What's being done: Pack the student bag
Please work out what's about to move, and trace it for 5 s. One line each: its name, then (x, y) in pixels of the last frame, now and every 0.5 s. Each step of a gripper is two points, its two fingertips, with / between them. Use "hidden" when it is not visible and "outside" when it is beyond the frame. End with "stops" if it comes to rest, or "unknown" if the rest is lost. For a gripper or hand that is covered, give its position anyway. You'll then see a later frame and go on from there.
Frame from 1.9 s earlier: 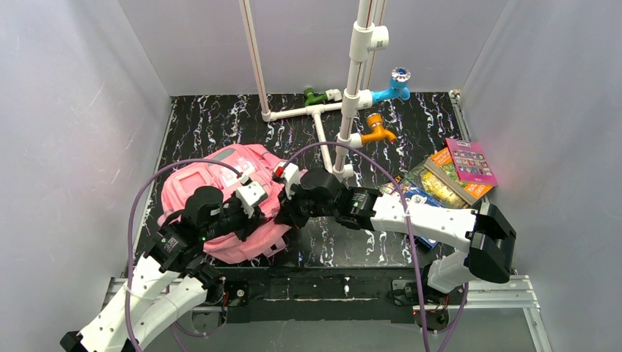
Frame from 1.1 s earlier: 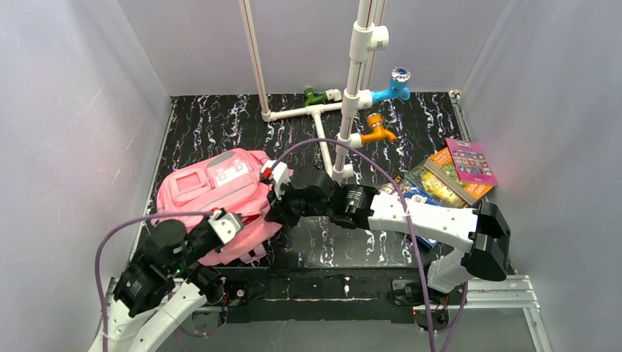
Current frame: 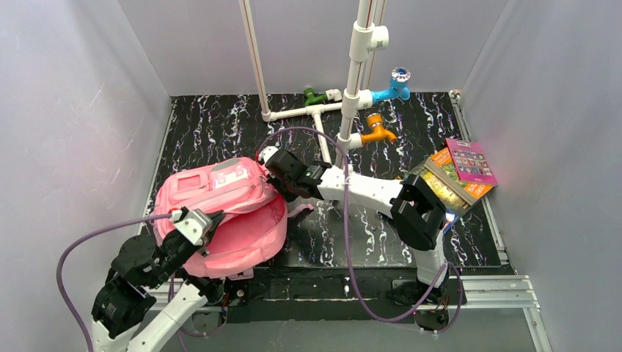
pink backpack: (222, 216) (224, 211) (226, 205) stops
blue paperback book: (414, 213) (414, 213) (414, 213) (414, 213) (414, 213) (414, 213) (414, 213) (407, 207) (400, 199) (395, 199) (388, 204)
robot's left gripper: (225, 210)/(226, 212) (254, 195)/(256, 196) (252, 199)/(254, 200) (253, 204)/(255, 205) (254, 204)/(270, 211) (268, 198)/(285, 213) (265, 208)/(280, 224) (265, 212)/(279, 228) (265, 214)/(278, 230) (261, 214)/(275, 230) (271, 206)/(285, 226)
robot's right gripper: (285, 193)/(287, 191) (287, 198)/(304, 180) (338, 235)/(360, 221) (380, 213)/(410, 218) (407, 199)/(430, 216) (437, 206)/(454, 230) (433, 213)/(446, 238) (426, 204)/(435, 223) (425, 204)/(427, 208) (421, 199)/(423, 203) (424, 189)/(427, 193)

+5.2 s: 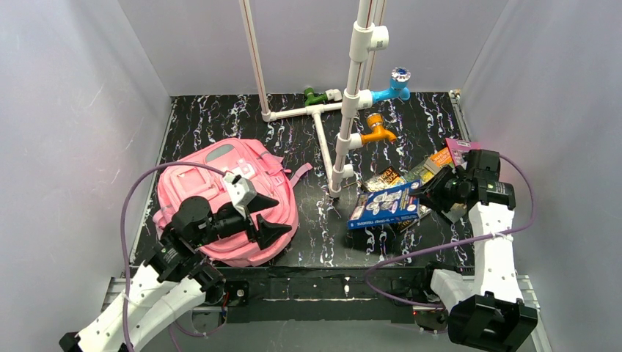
blue paperback book: (385, 206) (372, 208) (371, 207) (369, 206) (368, 208) (354, 214) (304, 231) (310, 262) (320, 257) (319, 243) (322, 242)
robot's left gripper: (280, 203)/(292, 226) (335, 215)/(339, 249) (352, 211)/(357, 237) (350, 214)/(355, 231) (351, 212)/(356, 225) (323, 224)/(326, 232) (288, 240)/(290, 247) (298, 260)/(297, 267) (304, 250)/(303, 257) (305, 240)/(305, 247) (277, 201)/(296, 223)
robot's right gripper: (412, 194)/(415, 198) (396, 194)/(399, 198) (392, 196)/(395, 199) (391, 194)/(393, 198) (390, 194)/(393, 197) (388, 187)/(405, 201) (344, 228)/(366, 226) (334, 213)/(341, 197) (335, 225)/(336, 207) (337, 232)/(339, 223) (336, 230)/(339, 229)

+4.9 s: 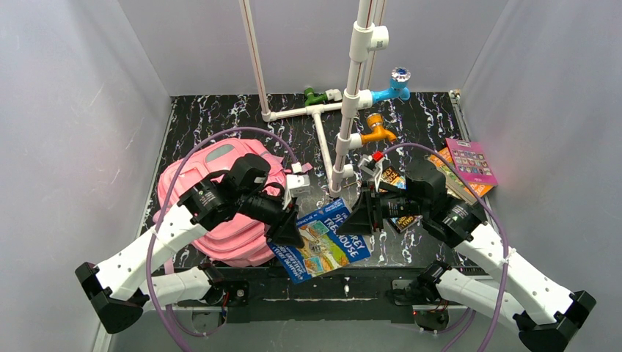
pink backpack: (227, 201) (227, 201) (227, 201) (229, 201) (230, 200) (234, 203) (240, 210) stops
blue paperback book: (319, 241) (330, 244) (336, 242) (332, 242) (307, 238) (279, 242) (262, 221) (254, 206) (246, 203) (243, 209) hidden
robot's left gripper: (304, 238)/(304, 245) (261, 205)/(280, 225) (262, 224)/(275, 239) (262, 229)/(267, 235) (257, 211)/(259, 213) (253, 191)/(255, 192) (251, 181)/(253, 182) (250, 187)/(252, 188) stops
robot's right gripper: (336, 230)/(336, 226) (342, 236)/(346, 238) (347, 233)/(351, 236) (350, 236)/(354, 238) (350, 242)/(353, 246) (321, 228)/(324, 233) (290, 237)/(294, 241) (272, 207)/(275, 211) (264, 195)/(267, 200) (256, 197)/(259, 203) (248, 215)/(262, 227)

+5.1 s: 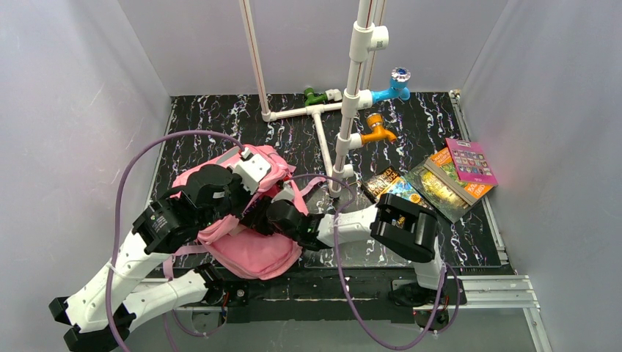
pink backpack: (240, 211) (238, 209) (237, 206) (263, 209) (270, 210) (260, 205) (247, 197) stops
blue paperback book: hidden (239, 204) hidden (263, 205) (271, 206) hidden hidden hidden hidden hidden hidden
robot's left gripper: (252, 189)/(254, 190) (253, 190)/(255, 192) (246, 194)/(248, 195) (264, 194)/(266, 195) (270, 203)/(271, 204) (263, 207)/(265, 207) (251, 203)/(253, 204) (252, 205)/(254, 205) (257, 210)/(259, 210) stops
robot's right gripper: (240, 218)/(243, 220) (254, 229)/(260, 230) (248, 212)/(254, 213) (305, 229)/(322, 226) (283, 231)/(306, 222) (281, 213)/(294, 209) (354, 216)/(375, 219) (384, 212)/(412, 222) (423, 173)/(434, 196) (444, 174)/(439, 196) (456, 170)/(447, 190)

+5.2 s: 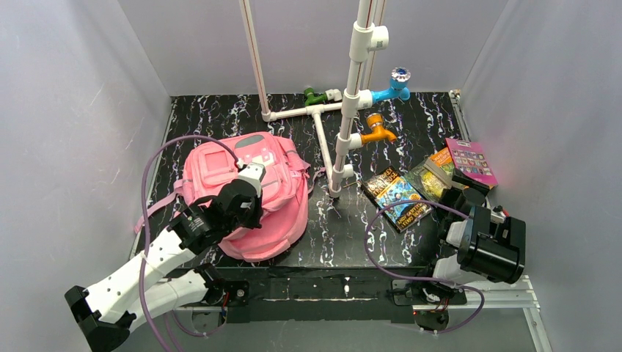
orange paperback book: (458, 176) (457, 175) (456, 173) (453, 171) (439, 174) (412, 209) (362, 248) (356, 220) (352, 198) (340, 205) (330, 207)
robot's left gripper: (260, 210)/(262, 211) (263, 213)/(264, 214) (263, 214)/(265, 215) (262, 214)/(264, 215) (263, 215)/(265, 215) (264, 216)/(266, 216) (268, 219)/(270, 220) (268, 223)/(289, 211) (319, 225)/(331, 205) (336, 223)/(347, 209) (326, 221)/(329, 219)
robot's right gripper: (458, 170)/(448, 189) (460, 168)/(450, 183) (453, 176)/(451, 182) (448, 173)/(446, 178) (430, 188)/(432, 194) (411, 215)/(415, 219) (367, 242)/(370, 244) (357, 213)/(357, 217) (363, 205)/(362, 210) (366, 205)/(365, 210) (361, 210)/(368, 225)

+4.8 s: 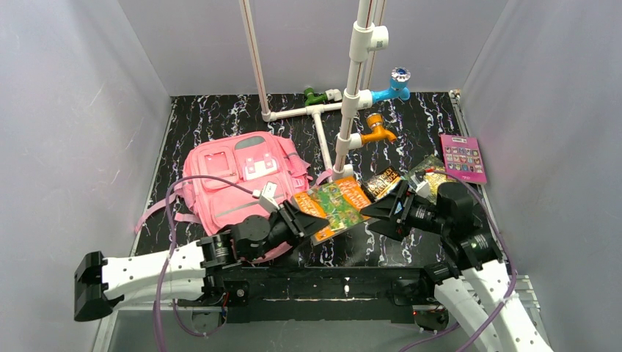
orange paperback book: (334, 209) (325, 205) (325, 231) (321, 242) (321, 252) (322, 261) (323, 266) (303, 289) (270, 257) (261, 232) (276, 207)
robot's left gripper: (325, 222)/(328, 219) (303, 212)/(305, 210) (301, 236)/(301, 235) (298, 244)/(297, 244) (287, 232)/(297, 232) (268, 227)/(286, 246) (262, 226)/(273, 239) (261, 218)/(262, 219) (244, 198)/(246, 200) (252, 197)/(253, 198) (253, 196)/(255, 197)
robot's right gripper: (361, 210)/(368, 225) (355, 234)/(364, 240) (350, 222)/(351, 231) (344, 247)/(342, 249) (335, 255)/(335, 255) (335, 269)/(337, 270) (338, 273)/(340, 274) (320, 293)/(323, 293) (277, 265)/(280, 267) (264, 235)/(266, 238) (281, 212)/(284, 214)

